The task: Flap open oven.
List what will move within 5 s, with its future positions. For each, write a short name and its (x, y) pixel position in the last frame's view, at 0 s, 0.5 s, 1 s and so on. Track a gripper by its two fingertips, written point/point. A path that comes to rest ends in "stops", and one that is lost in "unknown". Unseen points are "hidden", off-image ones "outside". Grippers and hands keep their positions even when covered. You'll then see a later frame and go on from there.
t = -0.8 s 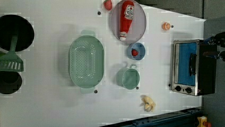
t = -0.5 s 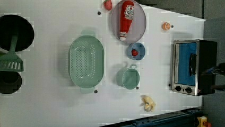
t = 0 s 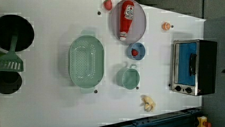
blue oven door with black handle: (187, 64) (187, 64) (187, 64) (187, 64) (187, 64) (187, 64) (187, 64) (185, 64) (179, 64) (169, 63) (168, 63)
black robot gripper: (221, 72)/(224, 76) (213, 74)/(215, 76) (208, 71)/(210, 73) (203, 68)/(205, 71) (197, 66)/(200, 68) (193, 67)/(197, 68) (192, 67)/(195, 68) (186, 65)/(189, 66) (173, 64)/(176, 65) (159, 64)/(162, 65) (158, 63)/(163, 64)

